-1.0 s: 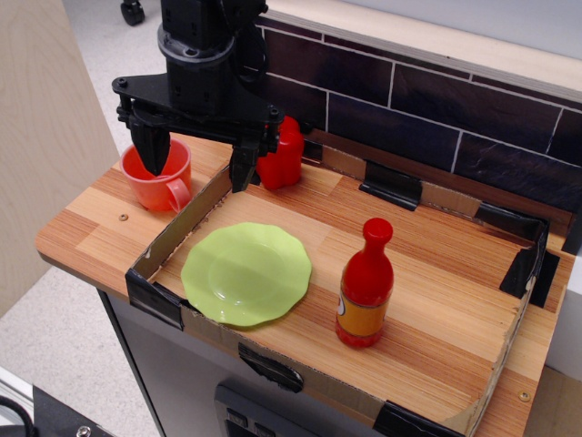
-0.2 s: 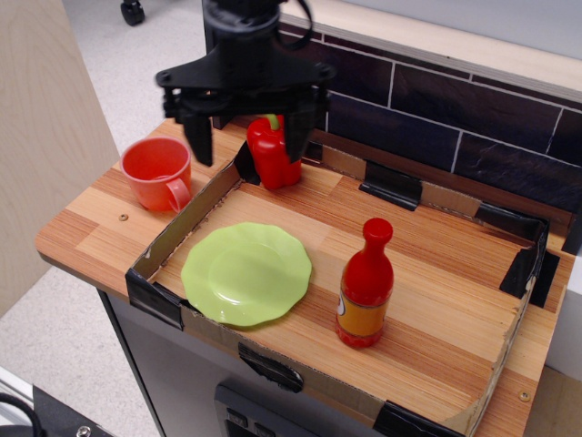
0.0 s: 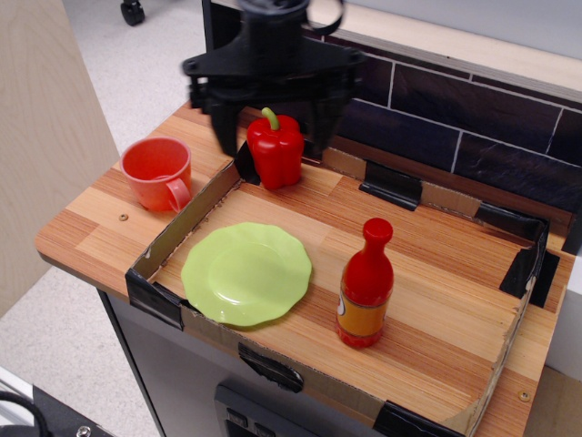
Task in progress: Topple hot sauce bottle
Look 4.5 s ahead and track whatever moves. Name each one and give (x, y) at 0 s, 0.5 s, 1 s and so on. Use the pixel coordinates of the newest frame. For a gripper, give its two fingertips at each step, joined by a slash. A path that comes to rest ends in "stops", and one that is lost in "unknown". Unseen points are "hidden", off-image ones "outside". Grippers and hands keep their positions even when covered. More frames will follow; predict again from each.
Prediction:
red hot sauce bottle: (366, 290) (366, 290) (366, 290) (366, 290) (367, 290) (370, 292) (375, 296) (392, 309) (397, 309) (412, 312)
black robot gripper: (229, 154)/(320, 150) (318, 195)/(417, 192) (341, 236)/(443, 240) (342, 251)/(431, 258) (349, 246)/(412, 251) (354, 234)/(399, 237) (352, 232)/(391, 231) (370, 250)/(406, 251) (372, 255)/(406, 255) (349, 251)/(418, 252)

